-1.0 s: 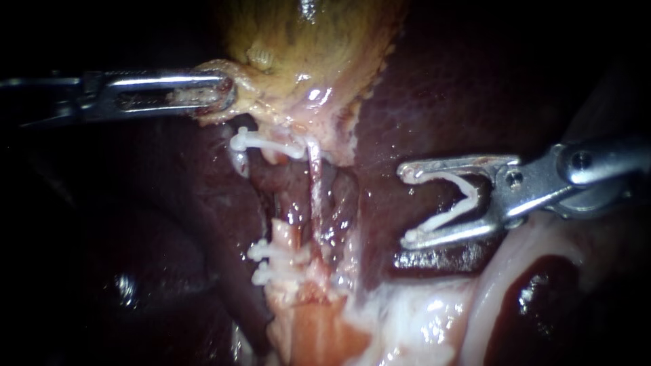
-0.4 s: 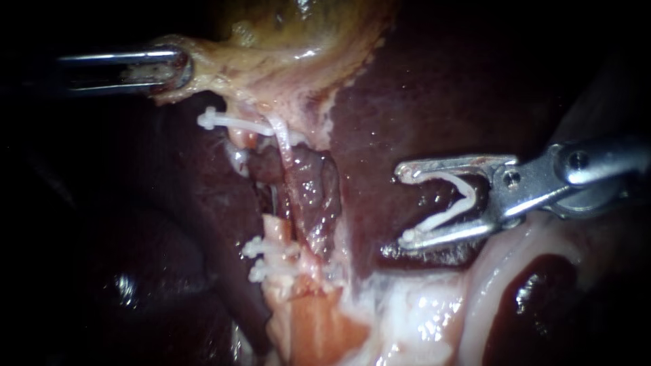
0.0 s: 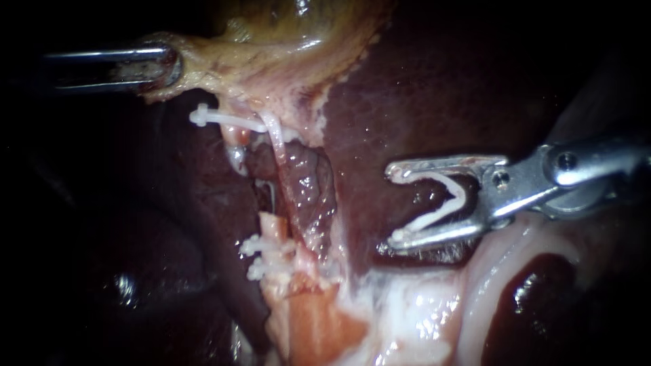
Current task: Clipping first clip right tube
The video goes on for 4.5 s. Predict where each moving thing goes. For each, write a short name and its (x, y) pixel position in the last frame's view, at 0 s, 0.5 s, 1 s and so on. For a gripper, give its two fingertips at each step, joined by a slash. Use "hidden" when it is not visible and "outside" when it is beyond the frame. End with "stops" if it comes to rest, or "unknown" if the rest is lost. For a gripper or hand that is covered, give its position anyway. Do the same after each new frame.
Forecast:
white surgical clip: (431, 202) (379, 212) (336, 219) (301, 231) (284, 245) (274, 269) (272, 286) stops
thin pink tissue tube: (287, 189) (287, 189) (288, 189) (288, 189) (283, 190) (276, 198) (273, 205) stops
right gripper: (388, 170)/(390, 244) (342, 182)/(335, 250) (304, 191)/(294, 254) (271, 204)/(258, 271) (250, 220)/(243, 284) (237, 243)/(237, 308) (231, 262)/(234, 329) (230, 269)/(234, 331) (231, 273)/(235, 321) (231, 281)/(234, 314)

